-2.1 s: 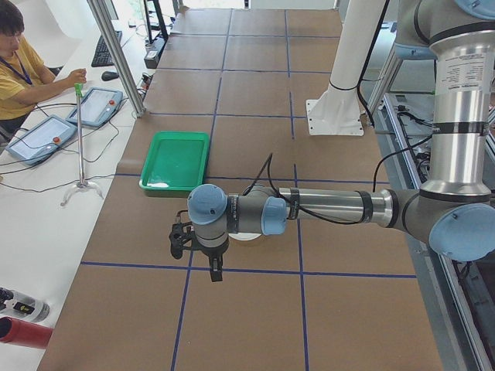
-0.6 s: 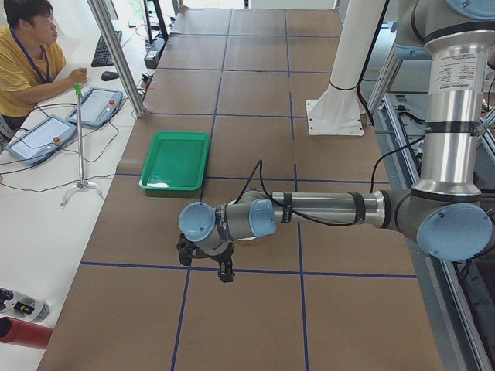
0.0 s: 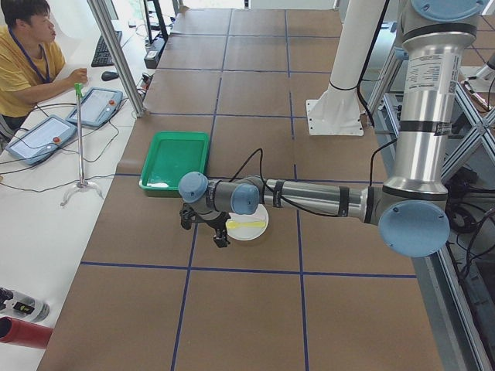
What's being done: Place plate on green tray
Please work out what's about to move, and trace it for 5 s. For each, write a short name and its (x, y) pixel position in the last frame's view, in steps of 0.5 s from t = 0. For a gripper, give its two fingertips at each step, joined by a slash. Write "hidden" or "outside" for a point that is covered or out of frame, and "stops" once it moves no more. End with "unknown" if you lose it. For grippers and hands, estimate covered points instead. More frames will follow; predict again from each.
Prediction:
white plate with yellow utensil: (247, 221) (247, 221) (247, 221) (247, 221) (246, 221) (246, 222) (245, 219) hidden hidden (200, 188) (182, 168)
black robot gripper: (222, 247)/(225, 242) (230, 237)/(232, 231) (240, 251)/(243, 246) (241, 254)/(244, 249) (238, 253)/(241, 248) (235, 252)/(238, 247) (235, 249)/(238, 245) (231, 245)/(234, 242) (216, 233)/(220, 230) (198, 212)/(201, 209) (181, 188)/(184, 185)

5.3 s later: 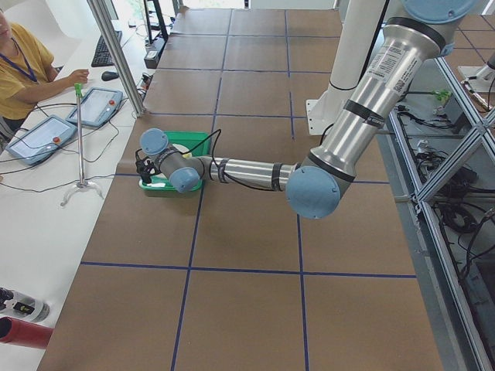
black robot gripper: (172, 176)/(175, 173) (174, 173)/(177, 170) (175, 173)/(178, 169) (175, 175)/(178, 171) (175, 178)/(179, 174) (179, 195)/(183, 191) (187, 217)/(191, 213) (210, 258)/(214, 252) (228, 290)/(230, 282) (229, 299)/(230, 291) (223, 298)/(223, 290)

